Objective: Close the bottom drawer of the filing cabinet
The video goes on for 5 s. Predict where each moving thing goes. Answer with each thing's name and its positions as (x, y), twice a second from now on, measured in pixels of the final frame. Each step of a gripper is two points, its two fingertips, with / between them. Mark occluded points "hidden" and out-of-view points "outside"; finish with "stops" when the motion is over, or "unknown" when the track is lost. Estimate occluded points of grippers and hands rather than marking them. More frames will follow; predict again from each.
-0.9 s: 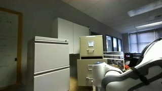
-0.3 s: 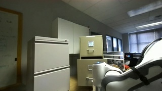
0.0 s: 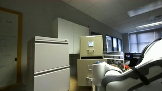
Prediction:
beige filing cabinet drawer: (93, 72) (93, 72) (93, 72) (93, 72) (93, 72) (93, 71) (93, 69) (92, 67) (92, 66) stops
gripper: outside outside (85, 90)/outside (79, 80)/(79, 80) (81, 68)/(81, 68) (83, 68)/(83, 68) (86, 64)/(86, 65) (87, 63)/(87, 63) (88, 62)/(88, 62) (89, 61)/(89, 61) (90, 61)/(89, 61)

